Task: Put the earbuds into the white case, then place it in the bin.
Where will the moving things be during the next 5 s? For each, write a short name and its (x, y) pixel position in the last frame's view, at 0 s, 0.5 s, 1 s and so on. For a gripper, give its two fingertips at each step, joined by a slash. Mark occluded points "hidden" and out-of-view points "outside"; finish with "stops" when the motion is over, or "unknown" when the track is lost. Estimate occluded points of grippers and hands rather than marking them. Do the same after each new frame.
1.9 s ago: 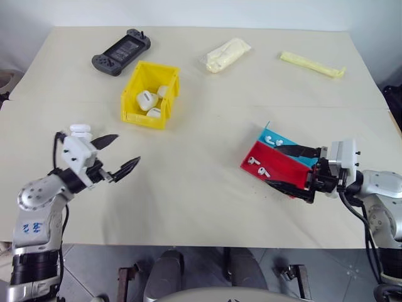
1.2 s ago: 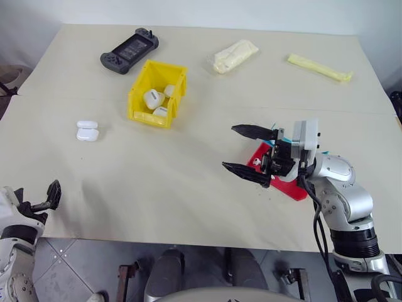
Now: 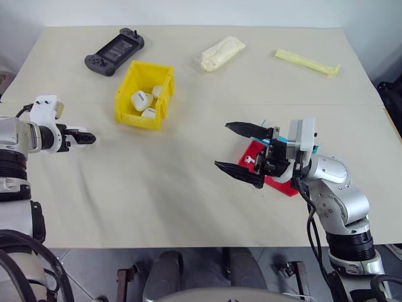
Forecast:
white earbud charging case: (76, 137) (76, 138) (93, 142) (160, 147) (242, 147) (233, 150) (230, 153) stops
white earbud: hidden hidden (264, 172) (268, 173) (266, 172) (271, 174) (271, 174) (270, 174) (271, 171) (274, 167) (276, 164)
left gripper: (92, 137)/(96, 139) (89, 138)/(94, 142) (94, 140)/(109, 150) (158, 138)/(173, 160) (249, 132)/(252, 167) (240, 137)/(244, 170) (236, 140)/(240, 173) stops
right gripper: (225, 125)/(214, 162) (226, 130)/(214, 165) (232, 134)/(220, 168) (273, 147)/(257, 178) (358, 176)/(330, 199) (303, 161)/(281, 186) (273, 158)/(261, 182) (269, 162)/(262, 179) (270, 162)/(264, 176) (274, 161)/(268, 171) (278, 160)/(273, 166)

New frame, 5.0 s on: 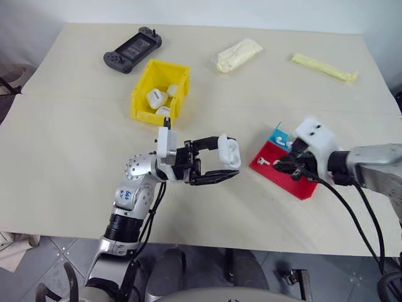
white earbud charging case: (229, 152) (228, 148) (232, 145) (234, 145) (234, 147) (234, 148) (230, 149) (219, 151) (216, 155) (221, 155) (226, 155)
white earbud: (276, 164) (259, 127) (244, 125) (241, 131) (240, 134) (239, 135) (234, 137) (223, 142) (219, 148) (224, 148) (229, 148)
left gripper: (236, 139)/(240, 172) (234, 137)/(237, 168) (238, 134)/(242, 165) (239, 134)/(243, 166) (239, 136)/(243, 168) (239, 137)/(243, 168) (235, 138)/(239, 169) (225, 139)/(229, 169) (223, 142)/(226, 172) (228, 142)/(231, 173) (232, 142)/(237, 173)
right gripper: (278, 160)/(273, 166) (261, 119)/(253, 129) (245, 116)/(237, 126) (241, 122)/(233, 131) (240, 126)/(233, 136) (238, 127)/(232, 137) (257, 134)/(248, 148) (306, 152)/(289, 175) (337, 161)/(317, 189) (316, 150)/(303, 172) (295, 139)/(288, 155)

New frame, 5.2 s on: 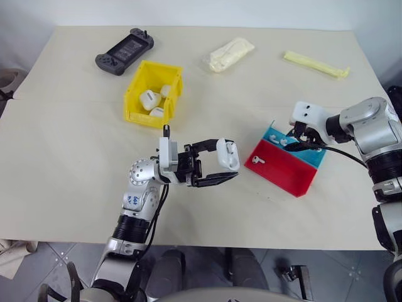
white earbud charging case: (228, 155) (227, 154) (226, 153) (228, 151) (233, 146) (234, 143) (233, 141) (226, 140) (212, 155) (222, 165) (220, 164)
white earbud: (231, 148) (230, 147) (228, 146) (230, 144) (235, 139) (237, 137) (236, 133) (229, 134) (213, 147) hidden hidden
white earbud: (285, 143) (285, 143) (284, 143) (283, 134) (278, 117) (249, 134) (242, 142) (233, 146) (214, 158) hidden hidden
left gripper: (234, 142)/(239, 173) (233, 141)/(238, 172) (232, 139)/(237, 172) (233, 137)/(239, 170) (238, 133)/(243, 166) (239, 131)/(244, 162) (238, 129)/(244, 159) (228, 129)/(234, 158) (214, 145)/(217, 170) (225, 153)/(226, 179) (223, 152)/(224, 177)
right gripper: (286, 135)/(283, 148) (283, 134)/(281, 147) (284, 136)/(282, 147) (283, 129)/(279, 137) (278, 112)/(272, 122) (249, 129)/(243, 137) (243, 136)/(237, 146) (249, 138)/(242, 154) (274, 151)/(266, 167) (230, 161)/(229, 164) (247, 168)/(246, 171)

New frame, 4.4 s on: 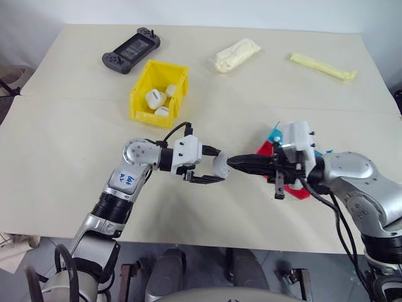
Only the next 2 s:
white earbud charging case: (221, 165) (225, 165) (180, 141) (143, 99) (154, 81)
left gripper: (224, 154)/(225, 179) (228, 153)/(229, 179) (179, 133)/(188, 150) (136, 95)/(156, 102) (146, 78)/(166, 84)
right gripper: (228, 159)/(227, 163) (239, 167)/(238, 170) (271, 153)/(260, 167) (277, 128)/(253, 158) (269, 126)/(247, 155)

